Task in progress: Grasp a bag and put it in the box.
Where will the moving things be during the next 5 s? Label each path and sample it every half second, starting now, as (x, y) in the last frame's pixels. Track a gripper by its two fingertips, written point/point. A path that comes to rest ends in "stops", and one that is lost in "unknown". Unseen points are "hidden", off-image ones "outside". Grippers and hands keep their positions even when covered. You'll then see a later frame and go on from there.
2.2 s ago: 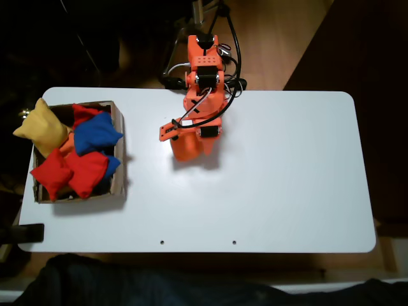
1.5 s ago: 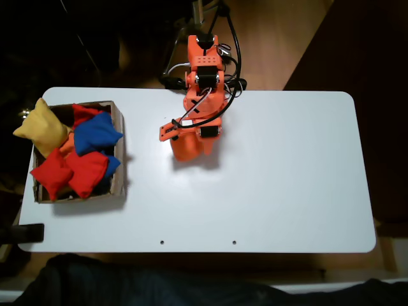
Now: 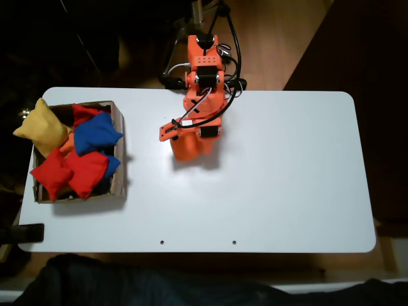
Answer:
gripper: (206, 155)/(206, 155) (206, 155)/(206, 155) (206, 155)/(206, 155) (206, 155)/(206, 155) (206, 155)/(206, 155) (206, 155)/(206, 155) (203, 158)/(203, 158) (198, 160)/(198, 160) (196, 160)/(196, 160) (198, 154)/(198, 154) (195, 146)/(195, 146)

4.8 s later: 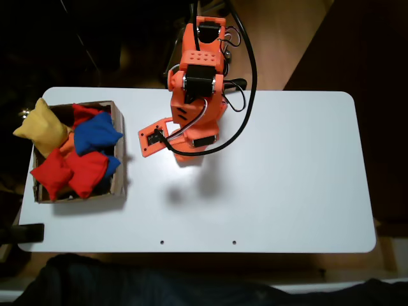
gripper: (198, 150)/(198, 150) (186, 142)/(188, 145) (180, 136)/(184, 142) (182, 134)/(187, 140) (179, 131)/(192, 150) (173, 123)/(196, 148) (173, 115)/(203, 138) (172, 114)/(202, 136) (170, 118)/(200, 139) (172, 121)/(200, 142) (170, 125)/(198, 145)

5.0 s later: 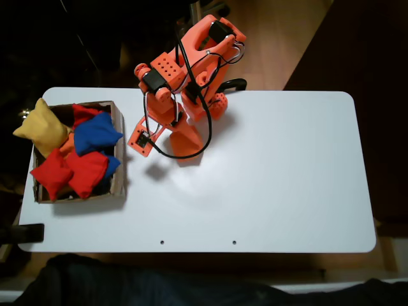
gripper: (170, 125)/(198, 145) (171, 127)/(197, 147) (170, 128)/(197, 149) (176, 132)/(202, 152) (178, 134)/(204, 153) (178, 135)/(198, 150) (177, 137)/(193, 148) (177, 137)/(189, 147) (179, 136)/(189, 144) (179, 137)/(187, 143) (178, 138)/(184, 143)

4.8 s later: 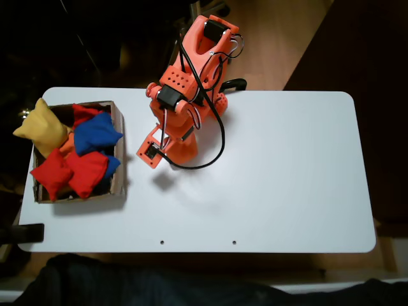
orange bean bag: (180, 146) (178, 146) (176, 148) (160, 149) (141, 150) (107, 150) (76, 149) (61, 147) (68, 145) stops
gripper: (179, 138)/(185, 143) (177, 140)/(182, 144) (176, 139)/(181, 144) (170, 139)/(174, 144) (145, 141)/(148, 147) (113, 138)/(115, 145) (77, 137)/(77, 144) (65, 135)/(64, 142) (61, 133)/(58, 150) (63, 135)/(51, 170) (70, 139)/(54, 180)

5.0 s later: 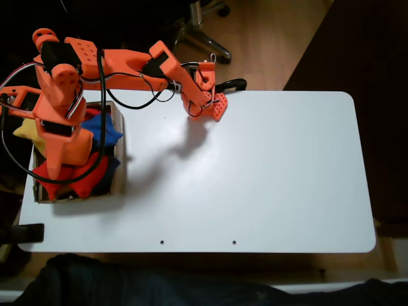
gripper: (70, 139)/(54, 180) (92, 138)/(83, 182) (127, 141)/(125, 185) (164, 147)/(166, 173) (172, 151)/(171, 154) (175, 158)/(175, 158) (183, 161)/(183, 161) (191, 162)/(191, 162) (197, 160)/(197, 160) (200, 158)/(200, 158) (204, 157)/(204, 157)

